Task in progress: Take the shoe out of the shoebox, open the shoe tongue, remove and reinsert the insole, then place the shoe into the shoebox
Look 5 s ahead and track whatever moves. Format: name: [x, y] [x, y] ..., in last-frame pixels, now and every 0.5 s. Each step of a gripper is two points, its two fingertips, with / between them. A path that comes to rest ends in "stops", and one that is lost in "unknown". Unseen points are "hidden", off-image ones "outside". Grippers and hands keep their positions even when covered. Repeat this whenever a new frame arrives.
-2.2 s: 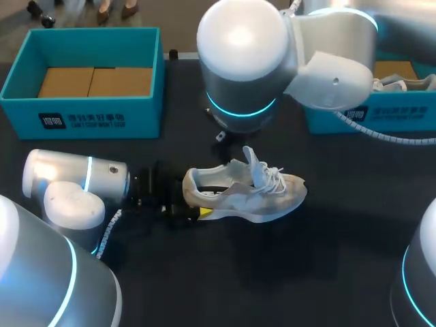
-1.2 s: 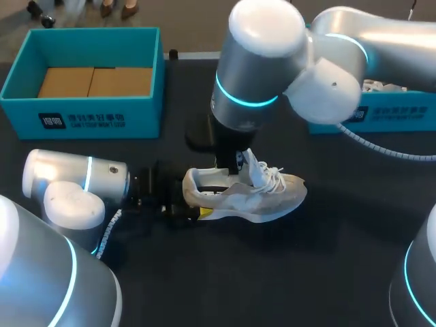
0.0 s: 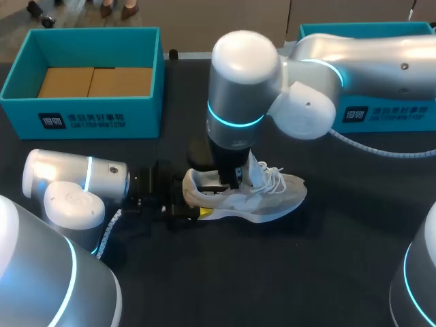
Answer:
black insole with white logo: [244, 196] [244, 196] [244, 196] [244, 193] [245, 190] [245, 186] [240, 184] [231, 182] stops
robot's right gripper: [224, 182]/[224, 182] [228, 187]/[228, 187] [228, 192]/[226, 183] [227, 195]/[227, 194] [228, 188]/[228, 188] [236, 178]/[236, 178] [238, 170]/[238, 170] [221, 167]/[221, 167] [217, 167]/[213, 154] [223, 172]/[214, 148] [224, 171]/[222, 153]

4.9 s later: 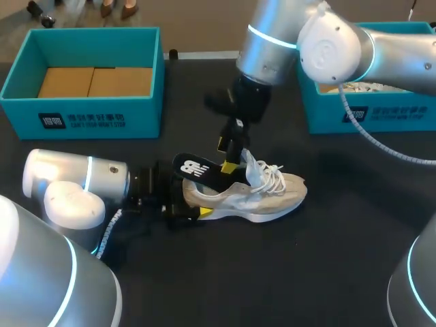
black insole with white logo: [228, 182] [228, 182] [228, 183] [228, 183] [228, 183] [229, 183] [228, 181] [225, 179] [211, 157] [206, 135] [207, 133]
robot's right gripper: [226, 173]/[222, 152] [215, 164]/[218, 158] [214, 168]/[215, 166] [214, 165]/[214, 162] [208, 172]/[208, 169] [209, 177]/[207, 174] [208, 178]/[206, 178] [200, 172]/[199, 172] [191, 143]/[190, 143] [186, 117]/[186, 117] [189, 114]/[189, 114]

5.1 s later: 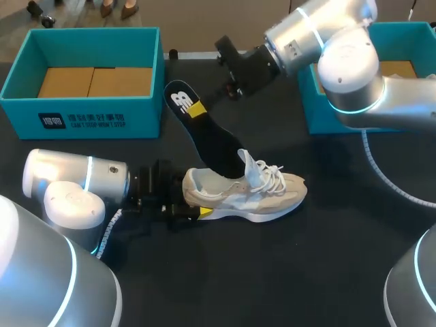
black insole with white logo: [208, 132] [200, 105] [199, 81] [208, 74] [220, 73] [238, 74] [250, 87] [250, 105] [251, 123] [256, 132] [261, 136]
robot's right gripper: [189, 114]/[189, 114] [180, 87]/[180, 87] [179, 40]/[179, 41] [197, 35]/[197, 35] [200, 37]/[200, 38] [229, 32]/[229, 33] [241, 39]/[241, 40] [241, 60]/[241, 61] [238, 79]/[238, 80] [247, 89]/[247, 90] [251, 93]/[251, 93]

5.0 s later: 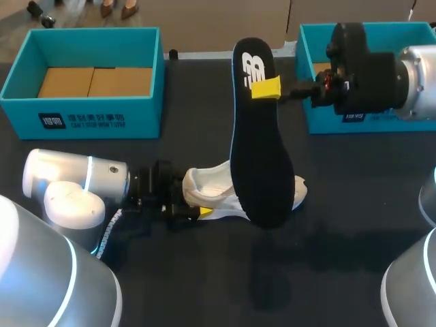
white and beige sneaker: [244, 191] [240, 190] [238, 188] stops
robot's left gripper: [209, 185]/[212, 210] [208, 177]/[210, 205] [199, 172]/[199, 199] [200, 174]/[200, 201] [197, 175]/[197, 204] [197, 175]/[198, 203] [198, 175]/[198, 203] [195, 176]/[197, 204] [185, 170]/[186, 199] [179, 167]/[177, 196] [176, 163]/[174, 193]

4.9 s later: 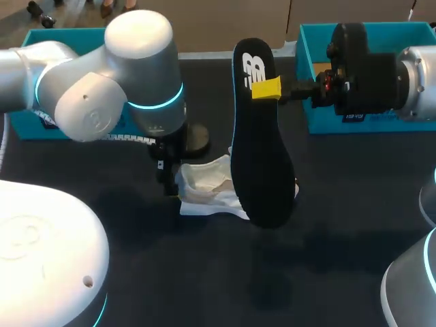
robot's left gripper: [176, 165]/[175, 195] [173, 160]/[173, 191] [185, 149]/[186, 180] [202, 137]/[202, 168] [218, 152]/[219, 169] [226, 165]/[226, 178] [229, 174]/[229, 175] [234, 169]/[233, 170] [235, 171]/[234, 172] [233, 172]/[232, 172] [246, 169]/[244, 169]

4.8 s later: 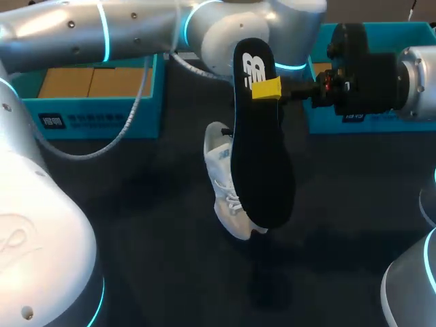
white and beige sneaker: [236, 182] [242, 186] [241, 192] [240, 196] stops
black insole with white logo: [261, 136] [261, 136] [261, 136] [261, 136] [263, 133] [276, 118] [288, 102] [293, 100] [294, 108] [287, 110] [281, 113]
robot's left gripper: [241, 169]/[240, 169] [250, 176]/[248, 176] [250, 185]/[248, 185] [265, 183]/[245, 178] [276, 161]/[243, 158] [269, 137]/[234, 138] [259, 122]/[220, 125] [243, 110]/[205, 113] [221, 108]/[187, 116] [218, 109]/[187, 120] [214, 100]/[190, 119]
robot's right gripper: [252, 93]/[252, 94] [252, 93]/[252, 94] [252, 93]/[252, 94] [252, 93]/[252, 94] [255, 88]/[254, 88] [282, 55]/[282, 55] [298, 50]/[298, 51] [306, 53]/[306, 54] [298, 62]/[298, 63] [286, 70]/[286, 71] [274, 74]/[275, 75]

